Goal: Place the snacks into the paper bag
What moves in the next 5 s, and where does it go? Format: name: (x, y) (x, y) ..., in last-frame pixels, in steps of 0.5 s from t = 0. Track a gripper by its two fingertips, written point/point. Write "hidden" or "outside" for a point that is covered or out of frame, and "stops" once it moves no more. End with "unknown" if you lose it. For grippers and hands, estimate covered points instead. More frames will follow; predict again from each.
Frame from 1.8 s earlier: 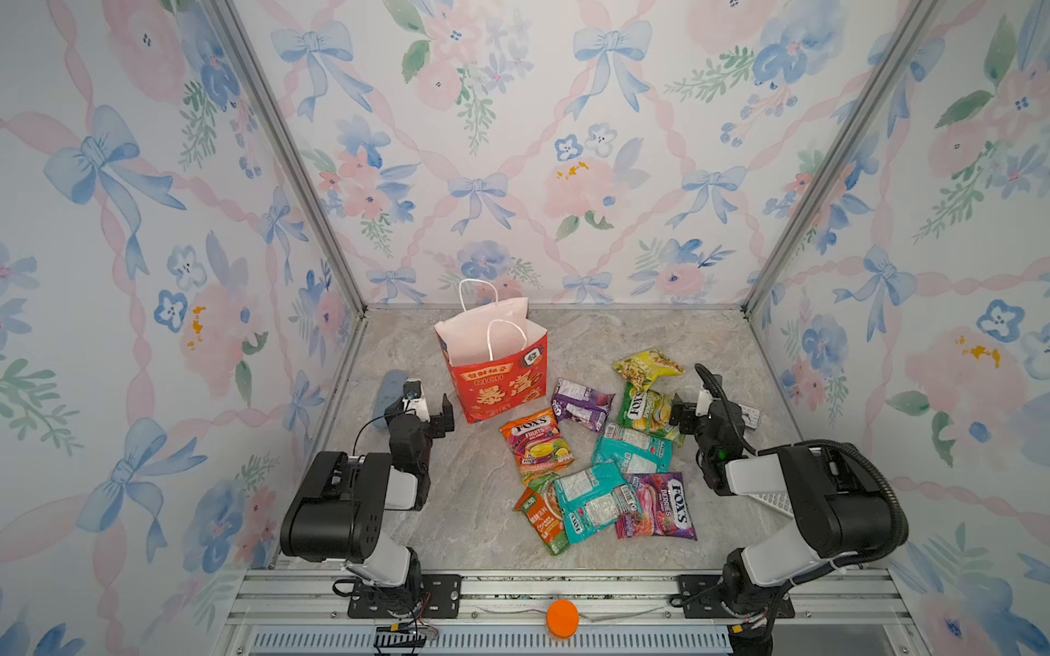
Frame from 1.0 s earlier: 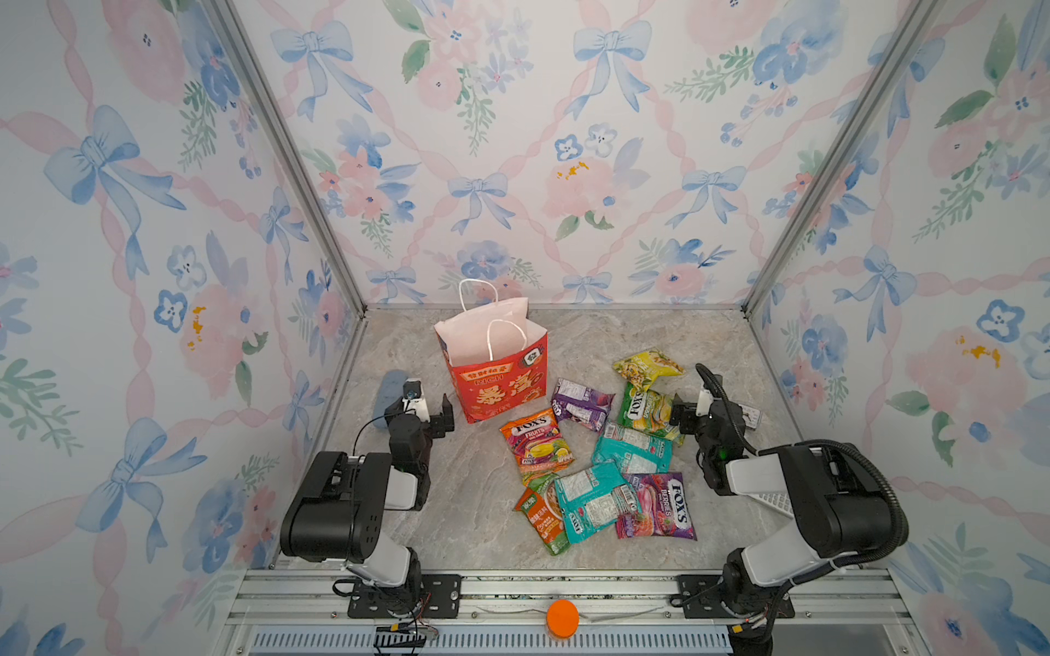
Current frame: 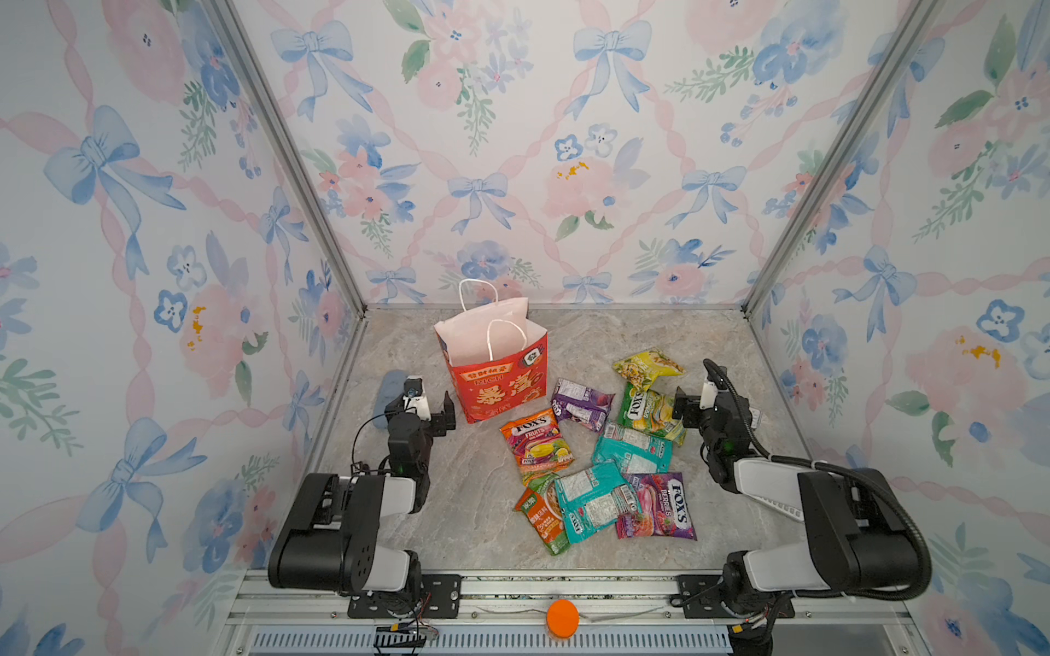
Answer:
robot's left gripper: (407, 395)/(446, 394) (370, 382)/(413, 368) (393, 307)/(420, 304) (420, 291)/(437, 293) (443, 301)/(464, 306) (452, 310)/(471, 316) (463, 323)/(470, 325) (455, 335)/(470, 337) (463, 326)/(475, 327) (469, 326)/(476, 327) (474, 328)/(474, 328)
robot's right gripper: (678, 389)/(719, 391) (694, 337)/(732, 349) (670, 357)/(710, 367) (652, 362)/(691, 369) (646, 362)/(685, 367) (645, 364)/(685, 368) (630, 371)/(668, 373) (600, 383)/(637, 385) (580, 406)/(613, 410) (560, 429)/(590, 433) (549, 440)/(577, 443)

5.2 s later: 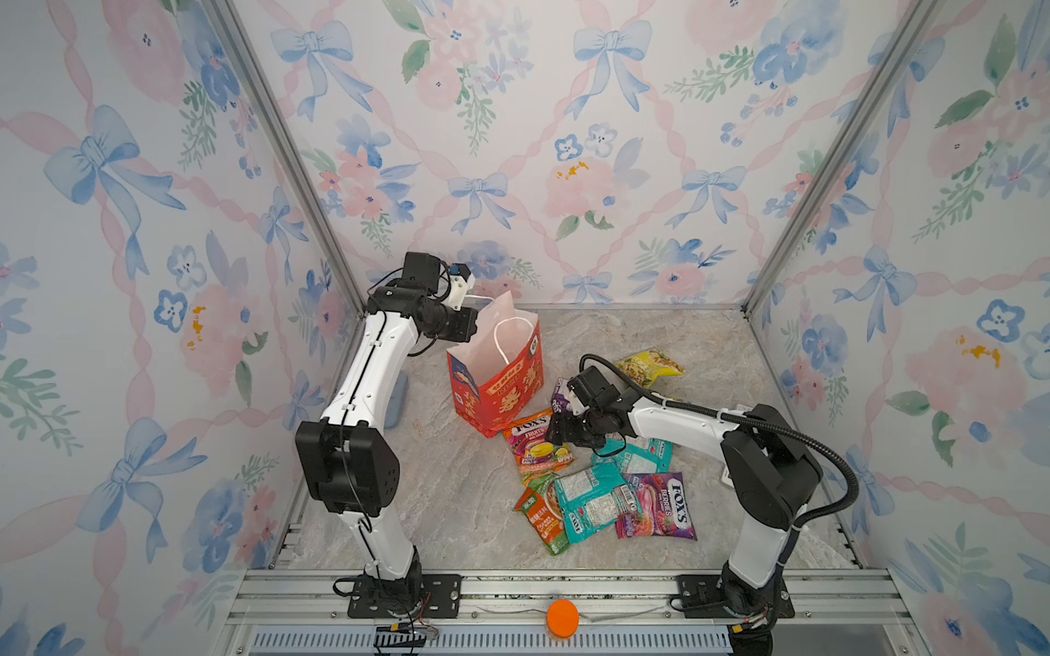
orange Fox's candy packet: (536, 444) (536, 444) (535, 442) (545, 423) (561, 392) (580, 354) (587, 286) (552, 254) (514, 272) (506, 296) (519, 312)
robot's right gripper: (545, 439)/(572, 441) (546, 441)/(567, 443) (550, 439)/(555, 440) (556, 426)/(557, 426) (571, 404)/(572, 404) (591, 348)/(592, 348) (599, 282)/(600, 282) (561, 251)/(563, 251) (518, 268)/(519, 268) (503, 299)/(504, 299) (521, 304)/(522, 304)

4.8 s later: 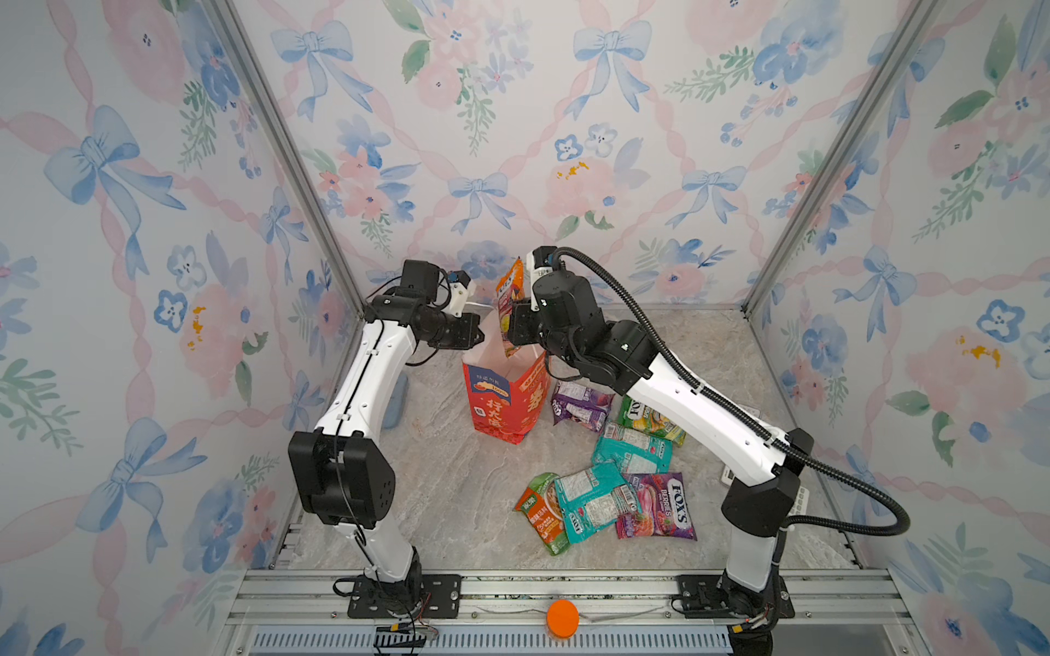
orange Fox's candy packet: (514, 307) (528, 320) (527, 330) (520, 353) (515, 374) (513, 381) (511, 388) stops
robot's right gripper: (514, 304)/(515, 304) (527, 316)/(529, 316) (527, 325)/(528, 325) (516, 327)/(517, 327) (500, 324)/(528, 328) (531, 330)/(574, 331) (592, 410)/(635, 419) (589, 492)/(633, 504) (597, 512)/(634, 529) (587, 497)/(620, 516) (577, 489)/(608, 505)

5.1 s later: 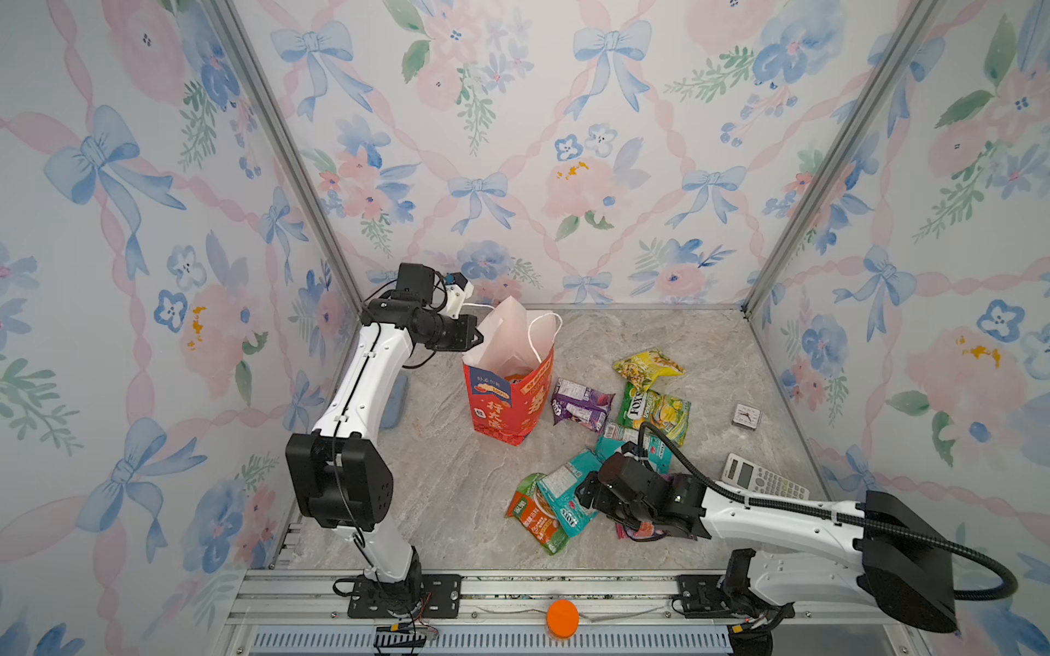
teal Fox's candy packet: (576, 492) (575, 489) (572, 485) (570, 480) (571, 468) (579, 444) (597, 413) (592, 362) (541, 356) (492, 354) (504, 328)
robot's right gripper: (577, 491)/(608, 507) (575, 492)/(603, 508) (577, 487)/(591, 497) (579, 484)/(582, 486) (581, 475)/(584, 476) (588, 439)/(590, 439) (609, 413)/(612, 414) (606, 363)/(609, 363) (557, 354)/(560, 354) (505, 353)/(507, 352) (516, 326)/(519, 326)

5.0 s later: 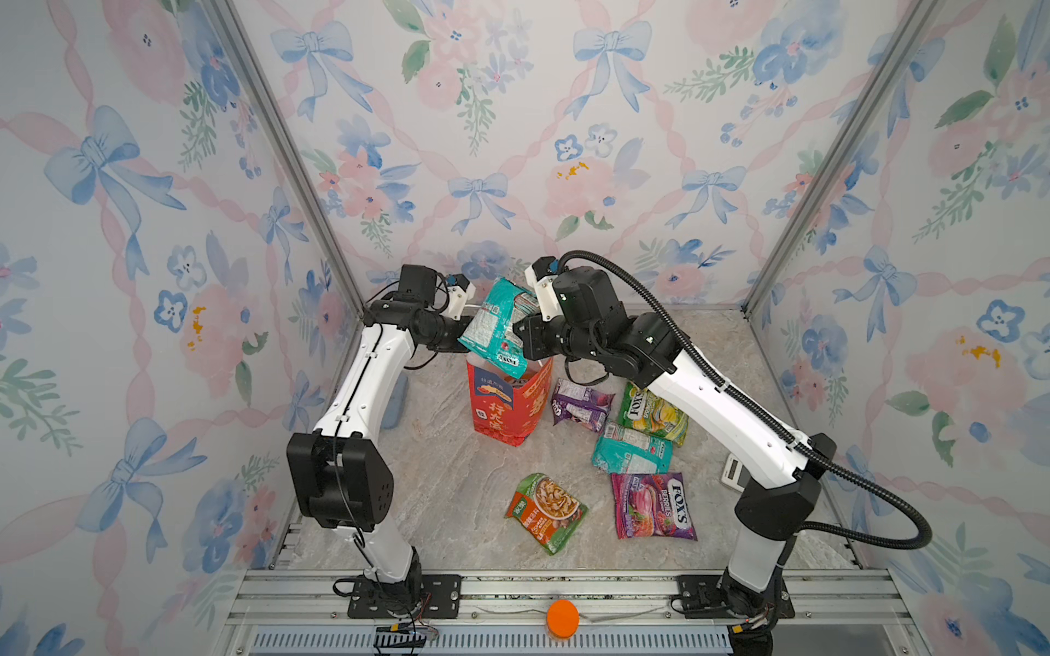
teal Fox's candy packet: (504, 328) (511, 319) (535, 339) (528, 345) (520, 354) (513, 377) (512, 388) stops
robot's right gripper: (516, 326)/(519, 326) (526, 317)/(529, 316) (541, 336)/(544, 336) (537, 345)/(540, 345) (519, 360)/(522, 359) (507, 357)/(536, 351) (534, 342)/(575, 335) (615, 401)/(660, 407) (640, 485)/(683, 504) (633, 517)/(675, 541) (635, 503)/(670, 533)

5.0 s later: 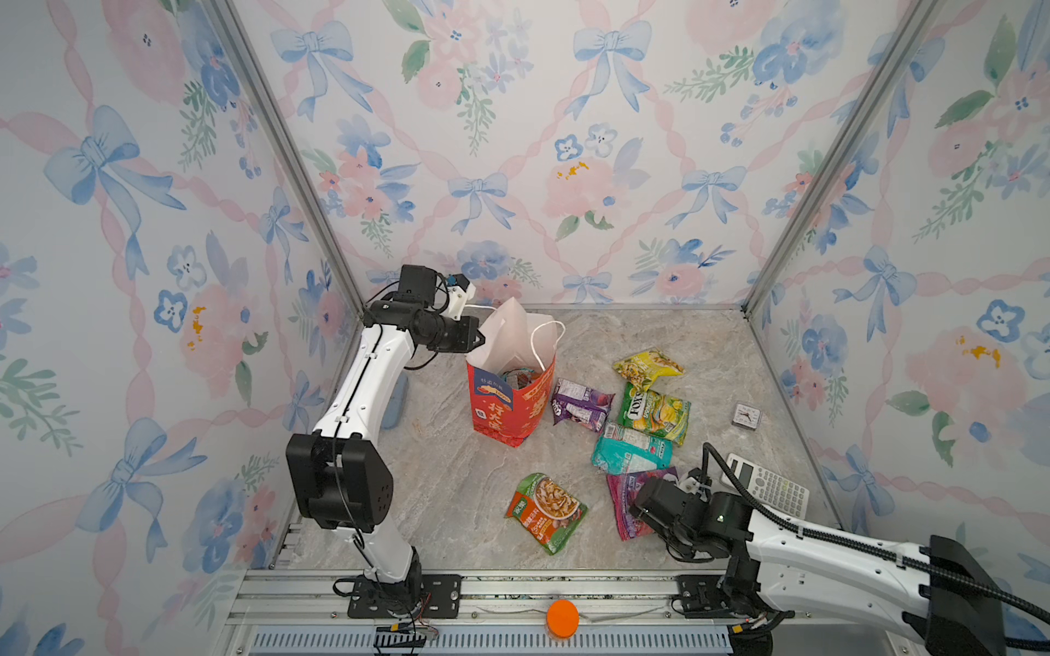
purple Fox's berries packet: (650, 502) (627, 494) (622, 492) (617, 490) (612, 479) (605, 450) (600, 402) (597, 352) (595, 302) (579, 264) (539, 275)
robot's right gripper: (635, 503)/(670, 533) (621, 472)/(656, 497) (624, 479)/(655, 503) (618, 488)/(641, 506) (615, 485)/(619, 489) (611, 462)/(616, 465) (611, 401)/(617, 403) (635, 343)/(641, 345) (617, 297)/(623, 299) (586, 269)/(592, 270) (543, 277)/(550, 278)

